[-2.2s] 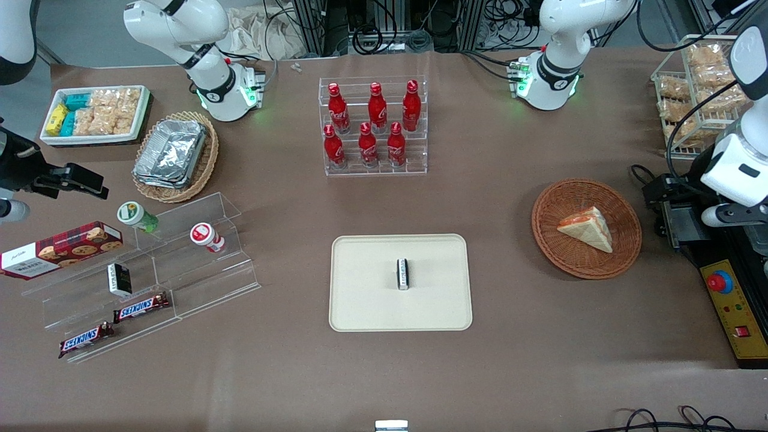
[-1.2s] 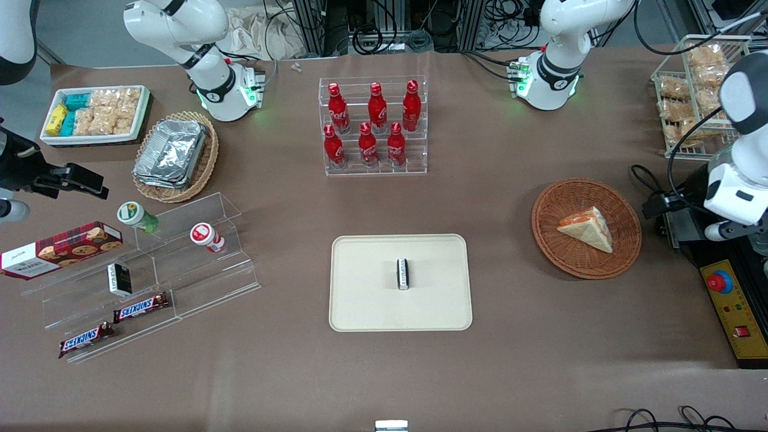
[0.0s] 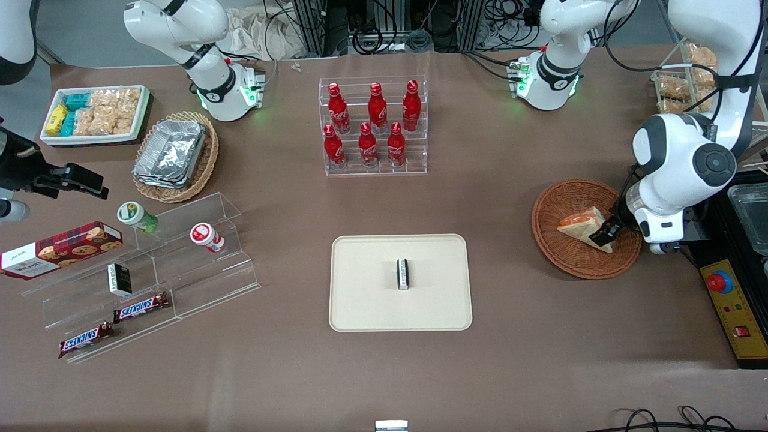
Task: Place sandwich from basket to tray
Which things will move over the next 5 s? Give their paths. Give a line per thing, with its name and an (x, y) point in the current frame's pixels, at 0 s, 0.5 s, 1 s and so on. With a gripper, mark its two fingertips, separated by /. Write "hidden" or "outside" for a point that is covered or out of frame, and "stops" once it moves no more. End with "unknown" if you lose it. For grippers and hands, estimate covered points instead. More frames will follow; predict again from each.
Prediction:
triangular sandwich: (587, 228) (586, 227) (586, 227) (586, 227) (586, 226) (587, 228) (589, 230) (589, 231) (581, 223) (572, 215) (512, 225)
gripper: (594, 240)/(611, 215) (591, 241)/(607, 216) (584, 241)/(598, 217) (581, 241)/(595, 217) (589, 235)/(603, 209) (584, 234)/(597, 208) (583, 241)/(595, 217) (590, 237)/(596, 228) (609, 218)/(614, 213) (570, 209)/(577, 206) (509, 211)/(518, 210)

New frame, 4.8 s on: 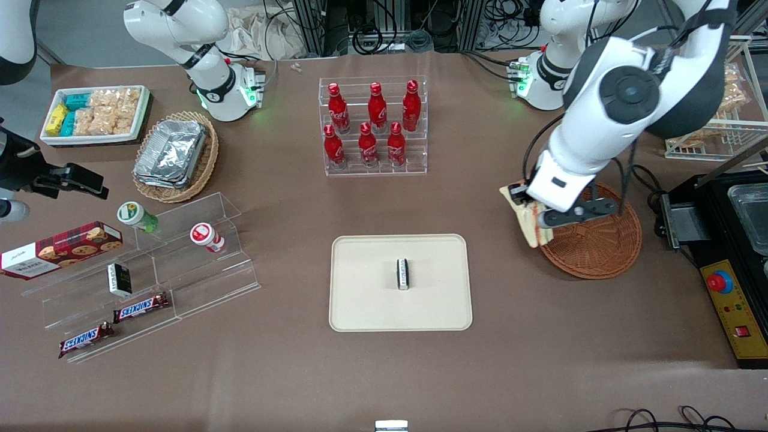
triangular sandwich: (528, 215) (486, 241) (462, 257) (454, 275) (452, 284) stops
gripper: (524, 206)/(533, 204) (478, 225)/(486, 225) (457, 243)/(464, 243) (452, 266)/(459, 266) (448, 274)/(454, 275) (441, 280)/(462, 282) (472, 281)/(510, 279) (568, 232)/(610, 231) (601, 184)/(645, 181) (621, 191)/(668, 183) (635, 189)/(683, 181)

